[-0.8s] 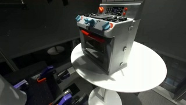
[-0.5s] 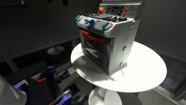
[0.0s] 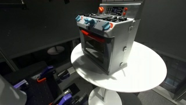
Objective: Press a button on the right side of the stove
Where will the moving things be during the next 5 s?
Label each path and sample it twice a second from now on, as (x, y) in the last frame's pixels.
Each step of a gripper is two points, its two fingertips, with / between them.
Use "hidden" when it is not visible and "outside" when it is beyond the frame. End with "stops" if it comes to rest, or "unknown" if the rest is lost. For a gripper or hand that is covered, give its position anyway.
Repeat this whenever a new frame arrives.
black robot gripper: (51, 1)/(67, 3) outside outside outside outside outside outside (105, 1)/(118, 1) (107, 2)/(121, 2) (114, 3)/(127, 4) (120, 6)/(132, 6)

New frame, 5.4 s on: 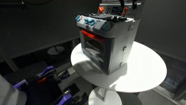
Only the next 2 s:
black robot gripper: (123, 8)/(134, 9) (124, 9)/(135, 10) (125, 10)/(136, 12) (125, 10)/(136, 12) (117, 8)/(129, 9)

